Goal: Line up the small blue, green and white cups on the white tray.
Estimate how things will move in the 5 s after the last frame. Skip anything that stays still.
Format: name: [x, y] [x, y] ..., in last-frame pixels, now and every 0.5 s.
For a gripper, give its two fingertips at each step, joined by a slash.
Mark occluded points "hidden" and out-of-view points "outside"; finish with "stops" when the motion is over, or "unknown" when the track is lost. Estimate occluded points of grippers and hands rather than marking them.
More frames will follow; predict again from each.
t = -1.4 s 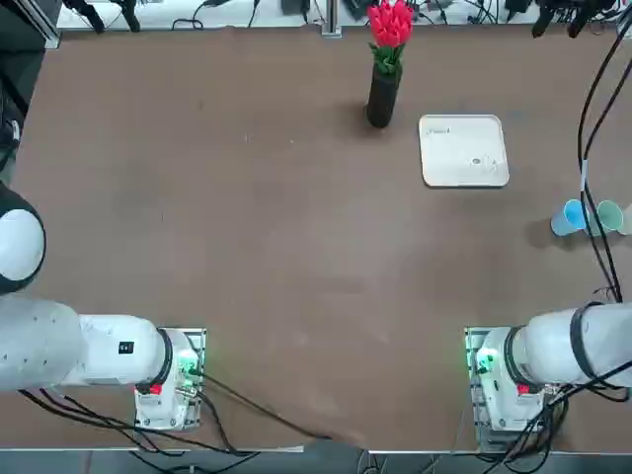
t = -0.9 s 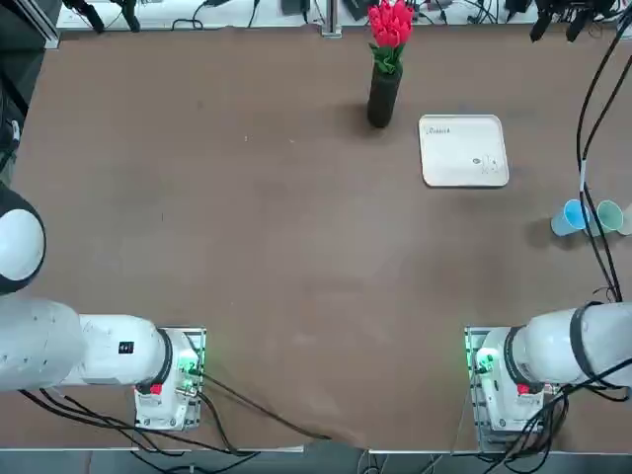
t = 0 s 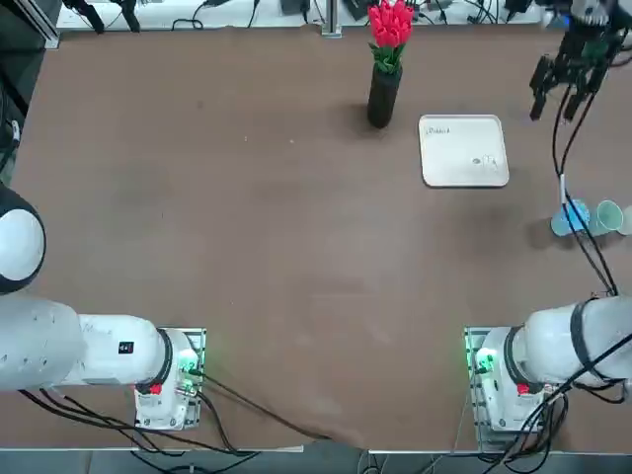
small blue cup: [570, 218] [570, 218] [570, 218] [570, 218] [570, 219] [571, 221] [569, 216] [555, 182] [508, 131] [451, 122] [444, 133]
right gripper: [533, 118]/[568, 119] [541, 149]/[573, 152] [549, 180]/[579, 184] [553, 205]/[581, 211] [550, 212]/[572, 218] [555, 217]/[562, 220] [555, 213]/[559, 215] [543, 177]/[547, 179] [495, 127]/[499, 128] [439, 119]/[442, 120] [432, 130]/[435, 131]

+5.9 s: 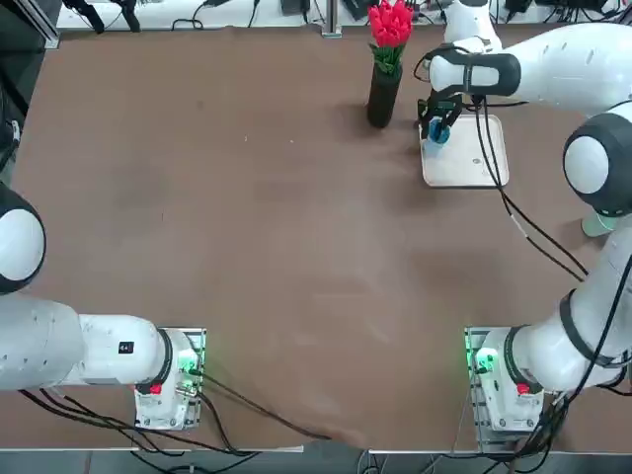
right gripper: [424, 137]/[438, 137] [450, 117]/[471, 120] [475, 97]/[504, 102] [535, 98]/[568, 108] [594, 144]/[626, 153] [590, 176]/[619, 185] [587, 201]/[614, 211] [586, 206]/[611, 216] [586, 210]/[603, 217] [588, 212]/[598, 216] [590, 213]/[594, 215]

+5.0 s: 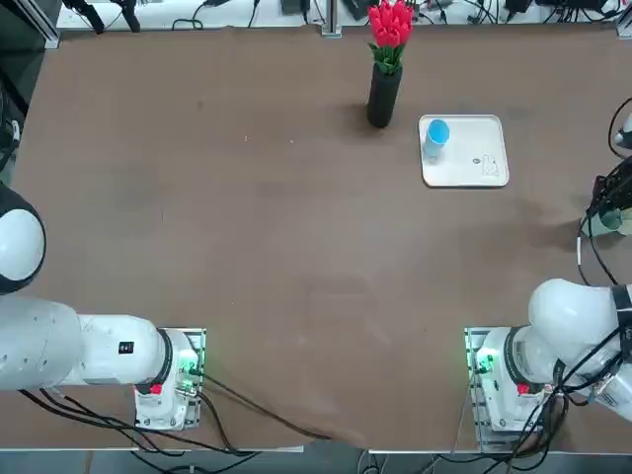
small green cup: [602, 218] [596, 190] [549, 144] [502, 122] [475, 119] [468, 126] [464, 133] stops
right gripper: [590, 213]/[594, 215] [584, 181]/[588, 183] [537, 132]/[541, 134] [492, 107]/[496, 110] [469, 105]/[472, 108] [463, 113]/[466, 116] [460, 119]/[463, 121] [460, 120]/[463, 122] [459, 119]/[464, 128] [475, 95]/[483, 116] [520, 85]/[534, 111]

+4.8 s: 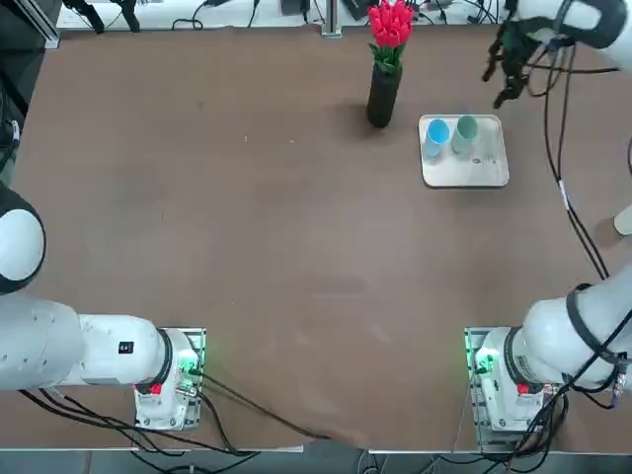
small white cup: [630, 219] [630, 219] [630, 219] [630, 219] [630, 219] [630, 220] [629, 208] [611, 173] [565, 136] [507, 117] [500, 129]
right gripper: [485, 80]/[496, 107] [520, 85]/[534, 111] outside outside [629, 186]/[630, 205] [625, 199]/[630, 212] [625, 189]/[630, 196] [606, 152]/[613, 158] [558, 115]/[565, 122] [500, 97]/[505, 105] [495, 110]/[499, 118]

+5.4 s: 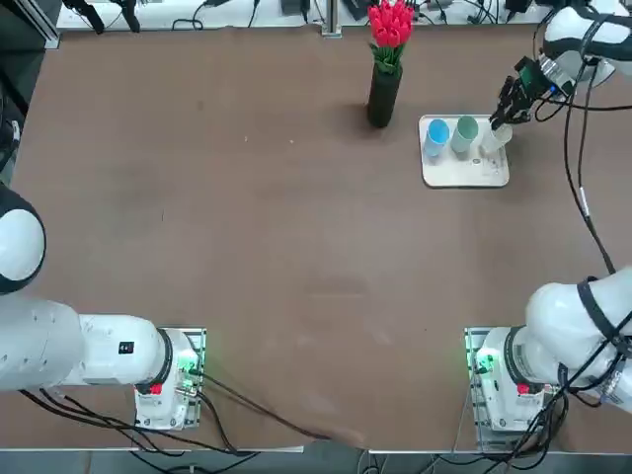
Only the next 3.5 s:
right gripper: [491, 119]/[495, 128] [489, 123]/[493, 132] [489, 121]/[493, 130] [493, 103]/[499, 125] [509, 68]/[526, 92] [517, 45]/[542, 66] [517, 36]/[546, 45] [517, 26]/[550, 24]

